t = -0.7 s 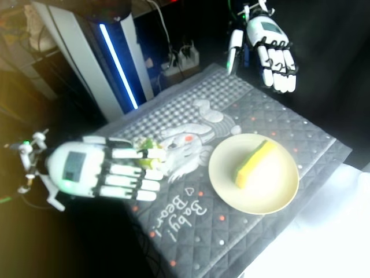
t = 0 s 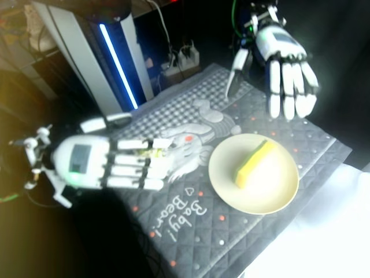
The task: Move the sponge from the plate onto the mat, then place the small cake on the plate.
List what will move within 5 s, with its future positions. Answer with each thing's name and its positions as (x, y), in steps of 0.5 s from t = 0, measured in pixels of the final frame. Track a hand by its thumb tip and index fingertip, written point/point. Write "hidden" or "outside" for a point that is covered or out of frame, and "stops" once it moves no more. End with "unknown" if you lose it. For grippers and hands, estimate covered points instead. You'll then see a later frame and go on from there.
yellow sponge: (256, 164) (256, 164) (256, 164) (254, 153) (249, 122) (235, 97) (226, 95) stops
left robot hand: (131, 118)/(172, 142) (136, 118)/(174, 142) (140, 118)/(176, 141) (141, 119)/(175, 141) (139, 116)/(175, 136) (138, 115)/(174, 134) (137, 119)/(175, 135) (136, 127)/(175, 132) (140, 140)/(166, 141) (152, 143)/(173, 142) (204, 143)/(224, 139)
right robot hand: (227, 100)/(275, 118) (235, 126)/(269, 147) (242, 151)/(263, 175) (243, 150)/(254, 168) (241, 118)/(247, 132) (229, 93)/(234, 105) (211, 89)/(226, 107) (208, 87)/(237, 105) (212, 86)/(244, 102) (212, 86)/(243, 104) (211, 87)/(241, 105)

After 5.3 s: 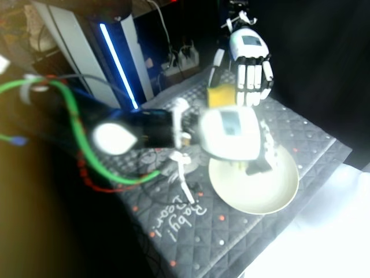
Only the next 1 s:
small green cake: (245, 156) (246, 169) (244, 162)
left robot hand: (249, 145)/(267, 141) (254, 152)/(276, 152) (223, 158)/(245, 164)

